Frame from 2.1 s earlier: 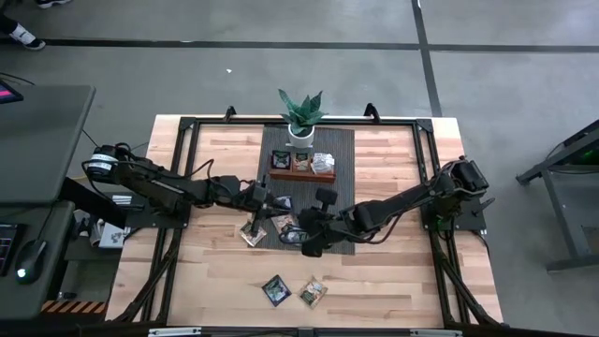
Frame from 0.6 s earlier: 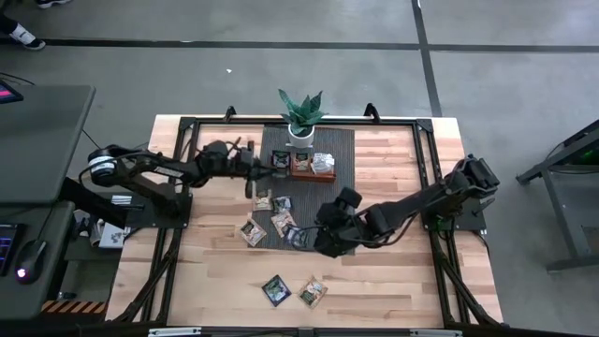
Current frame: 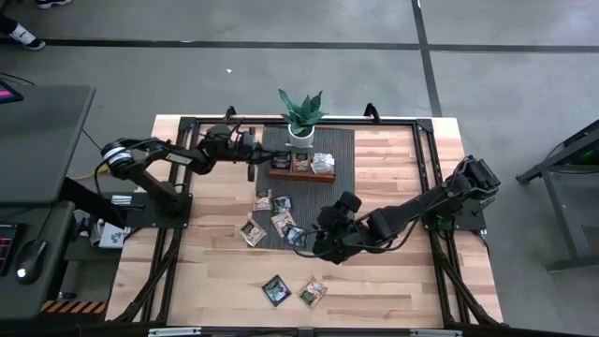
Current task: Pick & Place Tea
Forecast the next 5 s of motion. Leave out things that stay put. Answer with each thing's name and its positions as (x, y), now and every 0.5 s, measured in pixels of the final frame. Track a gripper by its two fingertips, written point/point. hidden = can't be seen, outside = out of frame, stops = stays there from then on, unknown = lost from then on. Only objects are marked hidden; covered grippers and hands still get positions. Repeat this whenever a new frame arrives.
robot's left gripper: (278, 154)/(278, 154) (281, 154)/(281, 154) (280, 153)/(280, 153) (279, 154)/(279, 155) (279, 152)/(280, 159) (283, 185)/(282, 190) (283, 214)/(283, 214) (281, 234)/(281, 234) (288, 239)/(288, 239) (290, 234)/(290, 234) (288, 232)/(288, 232)
robot's right gripper: (312, 225)/(320, 210) (312, 226)/(320, 212) (312, 227)/(320, 212) (312, 227)/(320, 212) (312, 228)/(320, 214) (311, 227)/(313, 224) (312, 231)/(312, 231) (313, 231)/(313, 230) (312, 239)/(317, 231) (311, 240)/(319, 229) (309, 234)/(319, 227)

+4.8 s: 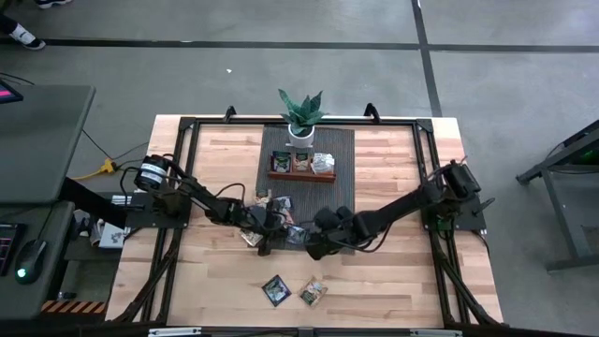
robot's right gripper: (310, 235)/(319, 226) (303, 236)/(314, 232) (297, 240)/(308, 237) (299, 241)/(310, 238) (304, 240)/(315, 237) (306, 235)/(317, 232) (298, 234)/(309, 231) (297, 238)/(307, 235) (300, 242)/(309, 238) (306, 240)/(307, 240) (307, 241)/(307, 241)

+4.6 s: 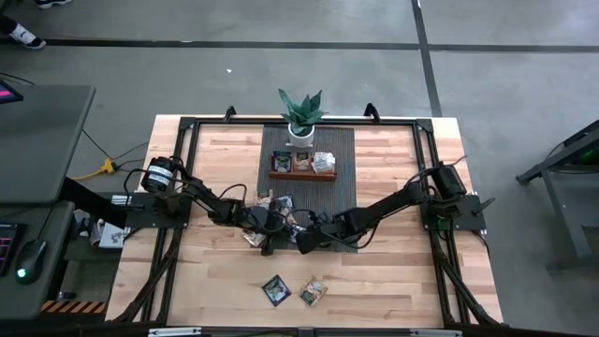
dark green tea packet: (295, 233) (295, 232) (296, 230) (298, 228) (301, 225) (301, 225) (301, 226) (302, 226) (302, 226) (305, 224) (308, 221)
robot's left gripper: (290, 233)/(290, 233) (290, 235)/(290, 235) (290, 236)/(290, 236) (290, 236)/(290, 236) (304, 233)/(304, 234) (313, 223)/(311, 233) (319, 225)/(317, 237) (322, 225)/(321, 235) (322, 232)/(322, 232) (321, 233)/(321, 233) (321, 223)/(321, 223)
robot's right gripper: (307, 240)/(307, 240) (306, 240)/(306, 240) (308, 236)/(308, 236) (319, 228)/(319, 228) (328, 233)/(328, 233) (328, 235)/(328, 235) (327, 234)/(327, 234) (327, 234)/(327, 234) (327, 234)/(327, 234) (324, 235)/(325, 232) (340, 219)/(345, 206)

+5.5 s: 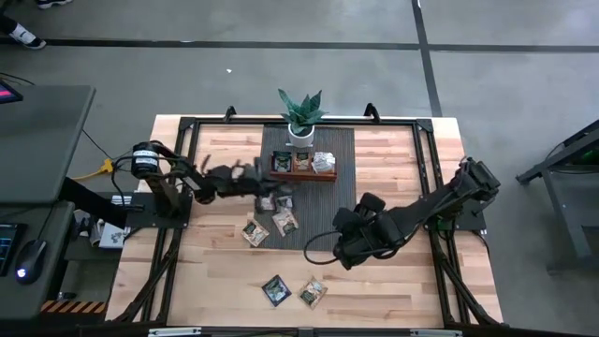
dark green tea packet: (284, 188) (279, 164) stops
robot's left gripper: (287, 183)/(287, 183) (280, 158)/(280, 158) (277, 152)/(277, 152) (283, 150)/(283, 150) (282, 150)/(282, 150) (282, 150)/(283, 153) (282, 150)/(285, 157) (282, 158)/(283, 159) (269, 178)/(269, 178) (265, 193)/(265, 193) (260, 212)/(260, 212)
robot's right gripper: (341, 227)/(348, 214) (326, 238)/(334, 226) (321, 239)/(328, 227) (319, 241)/(326, 229) (320, 242)/(326, 230) (319, 242)/(326, 230) (319, 243)/(325, 231) (319, 244)/(325, 232) (316, 243)/(322, 231) (312, 240)/(318, 228) (311, 240)/(317, 228)

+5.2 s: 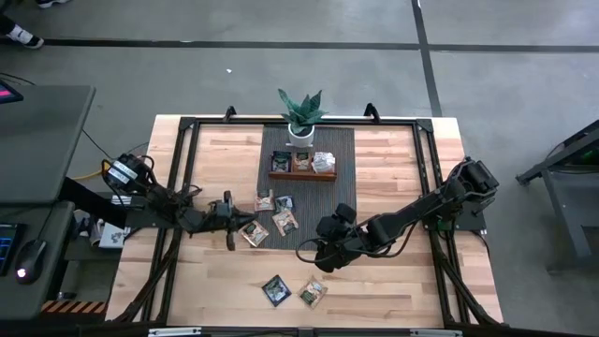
robot's left gripper: (257, 215)/(257, 215) (257, 223)/(257, 223) (257, 221)/(257, 221) (251, 219)/(251, 219) (252, 225)/(252, 225) (244, 219)/(244, 219) (239, 218)/(239, 218) (240, 220)/(240, 220) (238, 221)/(240, 225) (239, 224)/(244, 231) (246, 227)/(249, 234)
robot's right gripper: (311, 240)/(317, 227) (307, 241)/(313, 229) (283, 244)/(286, 236) (274, 239)/(274, 239) (259, 239)/(259, 239) (261, 235)/(261, 235) (261, 237)/(261, 237) (263, 239)/(263, 239) stops

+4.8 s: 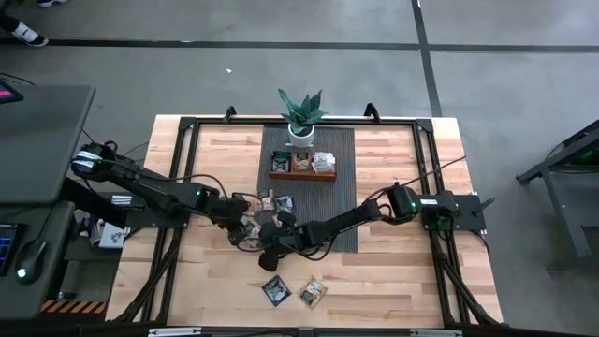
beige tea packet: (252, 230) (252, 231) (253, 231) (252, 227) (261, 212) (278, 191) (295, 170) (301, 155) (301, 157) stops
robot's left gripper: (241, 225)/(245, 232) (247, 230)/(249, 234) (249, 232)/(249, 232) (249, 231)/(249, 231) (256, 215)/(256, 215) (268, 196)/(268, 196) (288, 173)/(288, 173) (295, 159)/(295, 159) (294, 153)/(294, 153) (293, 157)/(293, 157) (292, 157)/(292, 158)
robot's right gripper: (265, 242)/(265, 242) (266, 242)/(266, 242) (265, 242)/(265, 242) (263, 243)/(264, 239) (288, 240)/(289, 237) (320, 237)/(322, 236) (328, 245)/(329, 243) (341, 255)/(342, 254) stops

